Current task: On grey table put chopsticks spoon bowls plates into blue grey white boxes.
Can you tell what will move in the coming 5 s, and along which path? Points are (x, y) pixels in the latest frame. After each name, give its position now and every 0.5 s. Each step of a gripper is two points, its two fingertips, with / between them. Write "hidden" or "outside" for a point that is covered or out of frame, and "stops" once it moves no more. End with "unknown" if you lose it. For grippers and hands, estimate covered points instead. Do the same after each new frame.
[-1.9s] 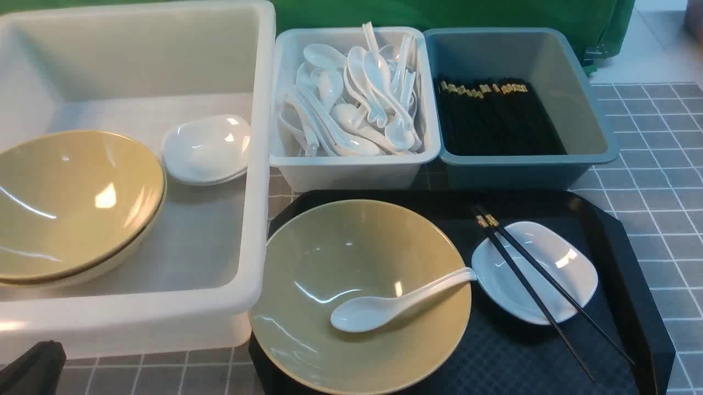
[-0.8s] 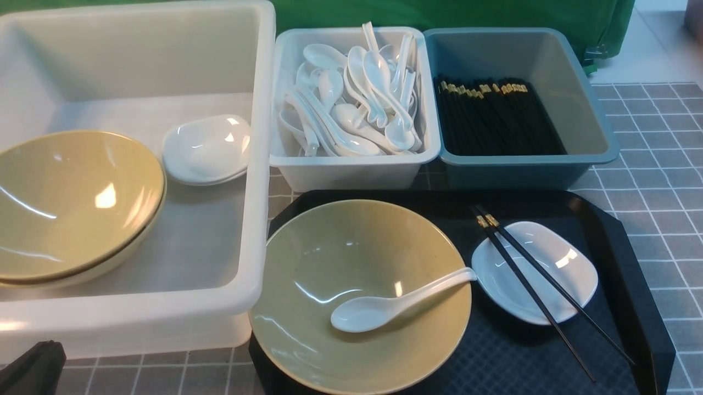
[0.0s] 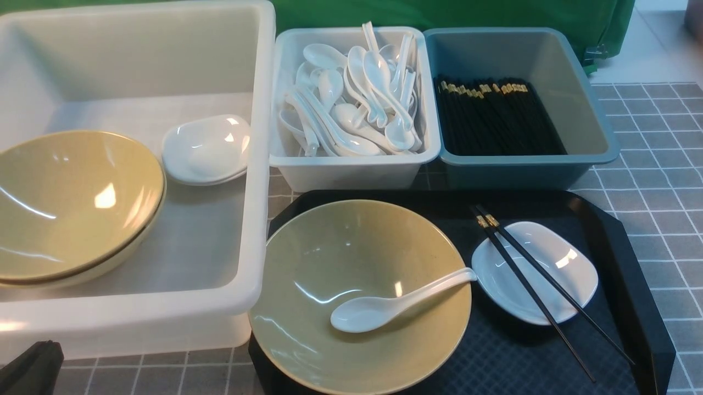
black chopstick with gold band: (534, 294) (534, 294) (534, 294) (534, 294) (534, 294) (534, 294) (537, 293) (552, 288) (549, 180) (535, 15) (502, 92)
black chopstick with gold band: (556, 285) (556, 285) (556, 285) (556, 285) (556, 285) (556, 285) (557, 285) (561, 285) (554, 179) (539, 15) (508, 91)
robot's left gripper: (53, 349)/(53, 349) (92, 327)/(92, 327) (79, 299)/(79, 299) (41, 275)/(41, 275) (236, 255)/(236, 255) (315, 252)/(315, 252) (328, 193)/(328, 193) (327, 188)/(327, 188) (313, 172)/(313, 172) (414, 33)/(414, 33) (404, 48)/(404, 48)
robot's right gripper: outside outside outside (700, 303)/(702, 301) (602, 260)/(605, 257) (524, 271)/(560, 242) (504, 276)/(534, 253) (520, 276)/(530, 269) (526, 195)/(537, 188) outside (511, 79)/(524, 77)

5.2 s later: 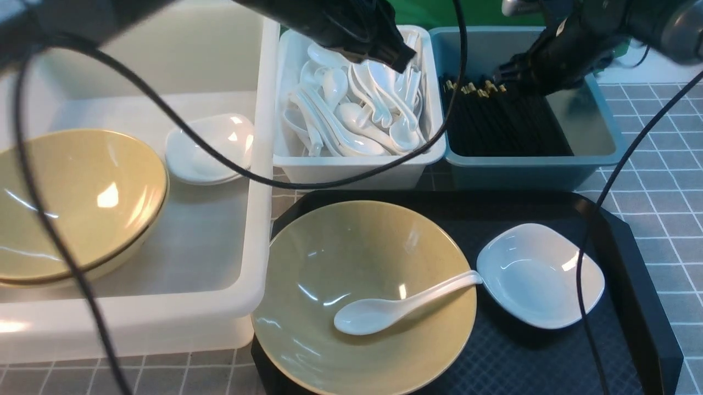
white soup spoon: (398, 303) (398, 303) (398, 303) (404, 306) (383, 184) (375, 65) (362, 71) (366, 76) (367, 75) (367, 75) hidden
large beige bowl: (360, 296) (360, 296) (360, 296) (368, 298) (370, 300) (370, 300) (370, 300) (370, 300) (391, 298) (368, 217) (248, 117)
robot's left gripper: (393, 38)/(393, 38) (276, 138)/(276, 138) (213, 261)/(213, 261) (218, 251)/(218, 251) (224, 226)/(224, 226) (250, 38)/(250, 38) (270, 80)/(271, 81) (336, 167)/(365, 198) (354, 213)/(374, 235) (344, 190)/(345, 191) (17, 18)/(18, 18)
robot's right gripper: (510, 93)/(538, 89) (482, 73)/(513, 51) (418, 278)/(421, 234) (421, 337)/(415, 300) (396, 207)/(396, 191) (385, 26)/(398, 17) (355, 41)/(399, 23) (472, 69)/(496, 44) (546, 96)/(561, 78) (520, 110)/(529, 96) (385, 170)/(385, 166)

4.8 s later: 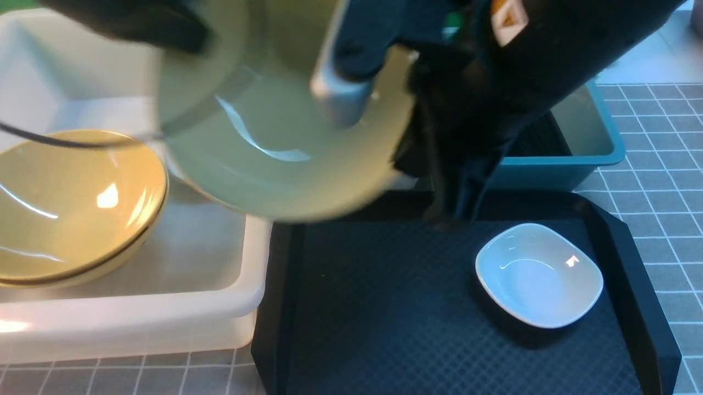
large beige bowl: (286, 101) (192, 141) (99, 181) (62, 198) (62, 198) (62, 198) hidden (62, 198) stops
small white dish: (538, 275) (538, 275) (538, 275) (538, 275) (538, 275) (538, 275) (520, 264) (334, 109) (211, 63) (206, 126) (207, 139)
robot's left gripper: (195, 37)/(196, 37) outside outside outside (353, 152)/(393, 172) (461, 237)/(497, 253) (495, 260)/(501, 263) (321, 20)/(322, 20) (134, 30)/(135, 30) (185, 111)/(192, 113) (152, 62)/(197, 77)
robot's right gripper: (406, 165)/(407, 161) (381, 158)/(382, 154) (382, 156)/(383, 152) (396, 143)/(396, 138) (608, 110)/(611, 107) (688, 220)/(691, 218) (666, 210)/(669, 207) (583, 169)/(586, 167) (354, 142)/(355, 139) (371, 151)/(373, 147) (383, 158)/(385, 154)

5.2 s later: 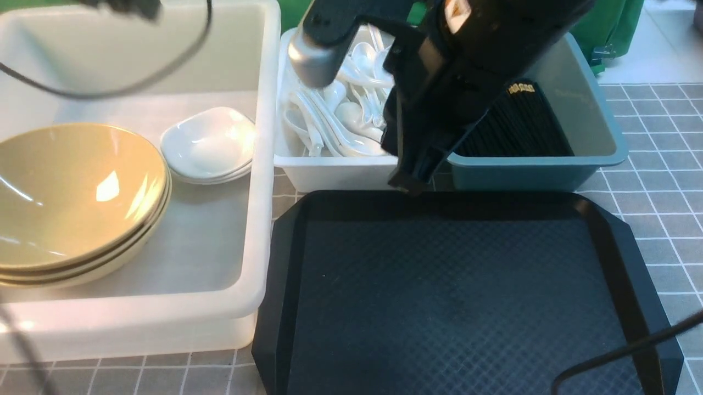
robot's left gripper: outside/(153, 0) outside outside outside outside outside outside outside outside (35, 329)/(35, 329) (47, 348)/(47, 348)
robot's right gripper: (394, 148)/(396, 143) (505, 123)/(508, 117) (590, 163)/(595, 155) (626, 183)/(633, 174) (653, 225)/(659, 215) outside outside stops

